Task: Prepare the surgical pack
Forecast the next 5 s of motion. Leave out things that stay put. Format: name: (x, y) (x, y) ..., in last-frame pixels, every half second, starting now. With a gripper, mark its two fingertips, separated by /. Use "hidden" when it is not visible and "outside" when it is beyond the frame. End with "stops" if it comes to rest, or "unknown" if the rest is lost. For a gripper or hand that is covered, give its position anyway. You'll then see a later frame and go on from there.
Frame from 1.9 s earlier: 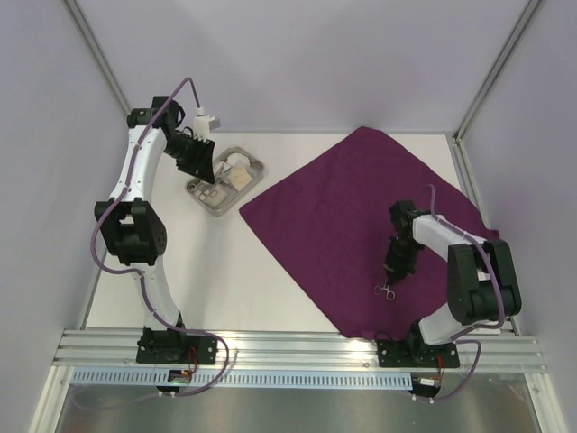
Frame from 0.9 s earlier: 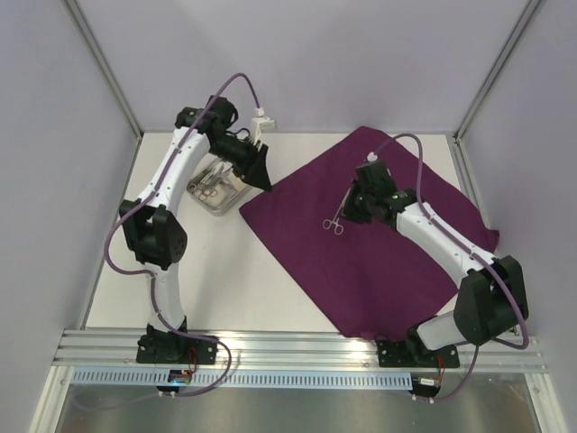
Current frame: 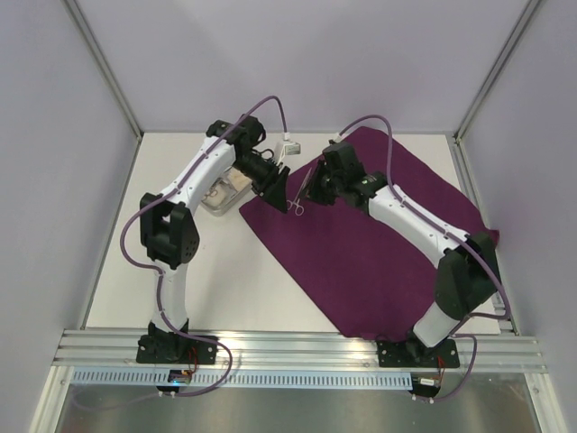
steel ring-handled forceps: (299, 195) (297, 193) (252, 182) (207, 170) (207, 179) (209, 181) (209, 181) (209, 181) (209, 181) (209, 181) hidden
robot's left gripper: (282, 206)/(287, 211) (286, 208)/(287, 209) (269, 200)/(269, 200) (200, 182)/(200, 182) (201, 188)/(201, 188) (203, 190)/(203, 190) (195, 186)/(202, 190) (222, 180)/(233, 192) (229, 192)/(236, 200) (234, 194)/(237, 198) (238, 201)/(238, 201)
robot's right gripper: (301, 196)/(301, 196) (296, 194)/(296, 194) (293, 195)/(300, 198) (299, 206)/(308, 209) (299, 215)/(308, 218) (298, 217)/(307, 220) (297, 219)/(306, 222) (296, 221)/(305, 224) (300, 230)/(309, 233) stops

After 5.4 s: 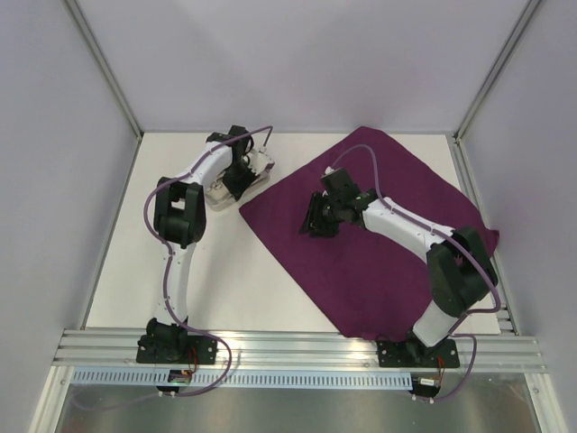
steel ring-handled forceps: hidden hidden hidden hidden hidden (340, 221) (340, 221) (340, 221) (337, 221) (299, 216) (272, 214)
metal instrument tray: (234, 179) (244, 173) (280, 181) (327, 208) (352, 227) (355, 230) (355, 230) (355, 230) (353, 229) (314, 225) (288, 222)
purple wrapping cloth: (368, 230) (368, 230) (368, 230) (368, 230) (368, 230) (368, 230) (368, 230) (368, 230) (366, 230) (332, 228) (307, 227)
robot's left gripper: (238, 199)/(238, 199) (242, 191)/(242, 191) (272, 196)/(272, 196) (328, 234)/(328, 234) (347, 253)/(347, 253) (359, 234)/(362, 252) (245, 184)/(263, 194) (245, 207)/(258, 214) (251, 211)/(251, 211) (203, 208)/(203, 208) (186, 208)/(186, 208)
robot's right gripper: (301, 232)/(310, 235) (339, 231)/(346, 235) (385, 232)/(391, 238) (422, 230)/(427, 237) (415, 230)/(421, 237) (409, 233)/(415, 239) (411, 230)/(417, 237) (411, 234)/(416, 240) (411, 236)/(416, 243) (398, 231)/(404, 238) (331, 212)/(340, 216)

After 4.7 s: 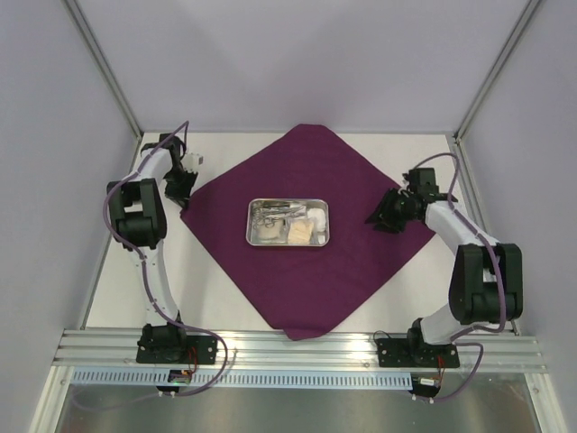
steel ring-handled forceps: (272, 214) (272, 214) (272, 214) (278, 220) (285, 227) (288, 229) (288, 229) (288, 229) (288, 229) (288, 229) hidden
metal instrument tray: (288, 222) (288, 222) (288, 222) (292, 229) (299, 236) (302, 238) (302, 238) (302, 238) (302, 238) (302, 237) hidden
purple wrapping cloth: (307, 227) (307, 227) (307, 227) (307, 227) (307, 227) (307, 227) (307, 227) (307, 227) (307, 226) (307, 211) (307, 203)
robot's left gripper: (187, 208)/(187, 208) (186, 208)/(186, 208) (186, 209)/(186, 209) (186, 209)/(186, 209) (186, 207)/(186, 207) (178, 197)/(191, 200) (165, 226)/(182, 233) (160, 247)/(178, 254) (163, 248)/(179, 254) (198, 214)/(211, 222) (224, 194)/(235, 203)
robot's right gripper: (366, 222)/(373, 227) (328, 213)/(334, 216) (325, 225)/(328, 226) (332, 235)/(332, 235) (338, 239)/(338, 240) (349, 238)/(366, 240) (312, 326)/(329, 306) (294, 343)/(307, 319) (300, 320)/(300, 320) (301, 214)/(301, 214) (308, 179)/(308, 179)

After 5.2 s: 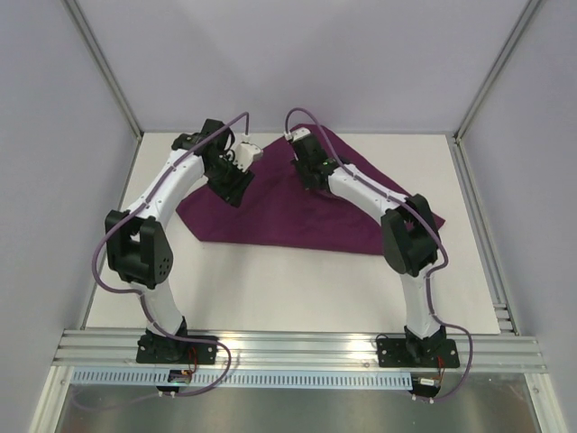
robot's left gripper: (229, 197)/(239, 205) (241, 189)/(249, 197) (265, 179)/(269, 183) (266, 185)/(270, 188) (247, 181)/(253, 186) (243, 229)/(248, 232) (243, 229)/(249, 233) (227, 235)/(234, 239) (221, 237)/(228, 240) (204, 208)/(214, 211) (209, 213)/(219, 216)
robot's right gripper: (312, 180)/(312, 180) (318, 168)/(335, 164) (304, 182)/(304, 182) (305, 194)/(306, 194) (367, 164)/(369, 165) (360, 242)/(360, 242) (366, 241)/(366, 241) (382, 254)/(382, 254) (394, 251)/(394, 251) (425, 246)/(437, 260) (418, 220)/(423, 228)

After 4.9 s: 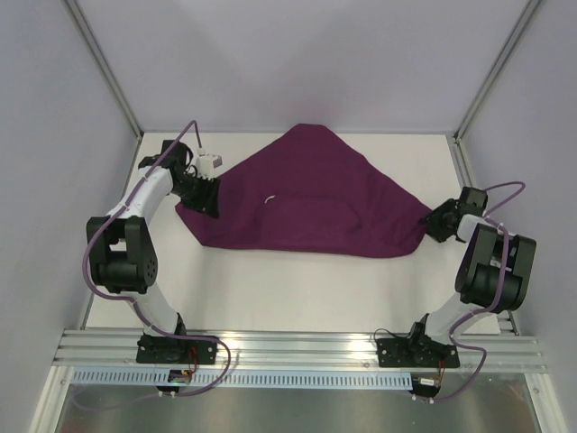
purple wrapping cloth: (307, 201) (307, 201) (289, 199) (277, 199) stops
robot's left gripper: (208, 213)/(219, 216) (209, 213)/(219, 216) (218, 225)/(227, 228) (229, 235)/(237, 238) (233, 220)/(243, 224) (249, 209)/(258, 214) (243, 193)/(255, 200) (254, 213)/(258, 216) (259, 207)/(261, 208) (252, 208)/(259, 215) (259, 221)/(259, 222)
robot's right gripper: (420, 221)/(426, 231) (418, 226)/(418, 226) (355, 195)/(355, 195) (289, 199)/(289, 199) (286, 206)/(286, 206) (294, 213)/(294, 213) (293, 210)/(293, 210) stops

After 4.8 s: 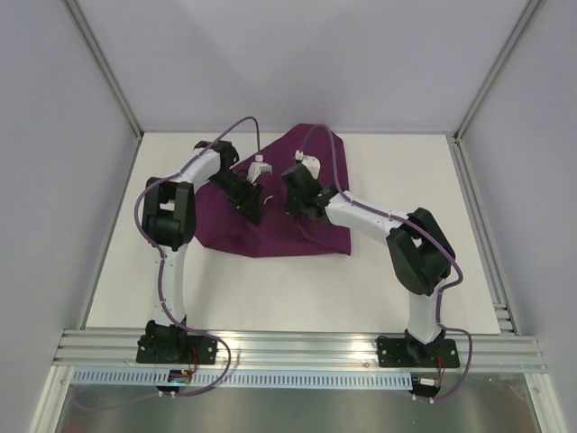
purple wrapping cloth: (278, 199) (278, 199) (277, 196) (276, 196) (276, 196) (276, 196) (276, 196) (278, 196) (284, 196) (292, 197) (299, 198)
robot's left gripper: (254, 218)/(259, 223) (260, 219)/(260, 219) (261, 205)/(261, 205) (260, 206)/(260, 206) (249, 198)/(257, 202) (169, 179)/(190, 183) (171, 202)/(186, 204) (191, 200)/(191, 200) (233, 172)/(233, 172) (306, 189)/(306, 189) (329, 196)/(329, 196)
robot's right gripper: (292, 207)/(292, 207) (293, 207)/(293, 207) (296, 200)/(296, 200) (285, 208)/(288, 208) (272, 195)/(292, 194) (333, 195)/(352, 200) (341, 209)/(358, 214) (341, 217)/(357, 222) (334, 218)/(346, 222) (326, 218)/(334, 221) (325, 219)/(333, 222)

